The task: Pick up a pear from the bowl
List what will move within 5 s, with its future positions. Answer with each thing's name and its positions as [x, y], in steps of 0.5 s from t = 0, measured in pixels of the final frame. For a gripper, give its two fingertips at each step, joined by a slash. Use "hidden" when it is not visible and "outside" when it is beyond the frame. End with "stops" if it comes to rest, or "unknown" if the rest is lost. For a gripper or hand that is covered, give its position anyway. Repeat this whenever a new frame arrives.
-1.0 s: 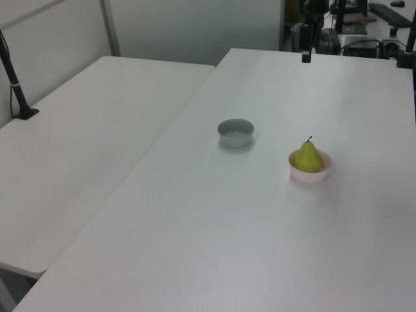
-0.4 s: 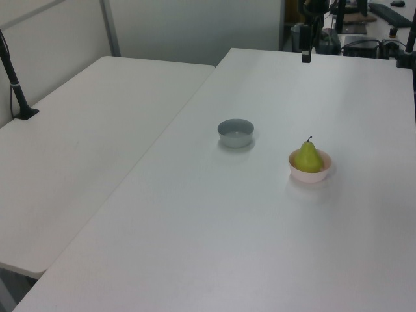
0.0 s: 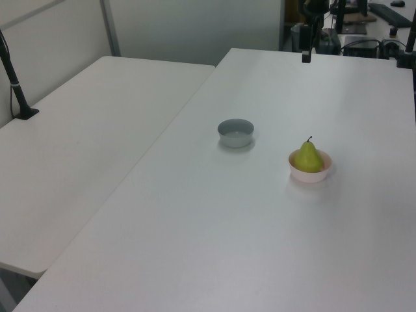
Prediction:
green pear: [309, 159] [309, 159] [309, 159] [309, 159] [309, 159] [308, 159] [308, 159] [308, 159] [308, 157] [308, 152] [308, 140]
gripper: [315, 48]/[306, 63] [311, 54]/[304, 70] [310, 67]/[308, 82] [306, 103]/[314, 119] [304, 131]/[315, 148] [303, 143]/[315, 161] [305, 148]/[316, 165] [305, 150]/[315, 165] [305, 150]/[315, 164] [306, 146]/[316, 159] [306, 131]/[316, 144]

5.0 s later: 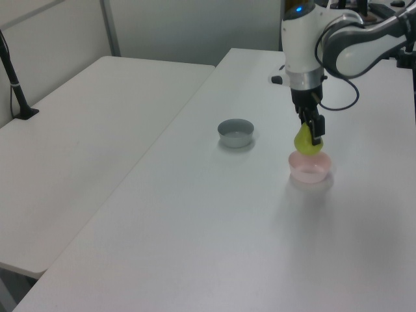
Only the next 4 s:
green pear: [308, 140] [310, 123] [316, 102] [316, 96] [309, 117] stops
gripper: [306, 130]/[316, 144] [309, 110]/[317, 123] [317, 92]/[320, 104] [319, 89]/[318, 99] [313, 106]/[313, 113] [313, 106]/[312, 114] [313, 81]/[311, 95] [298, 64]/[290, 79] [301, 57]/[292, 70]

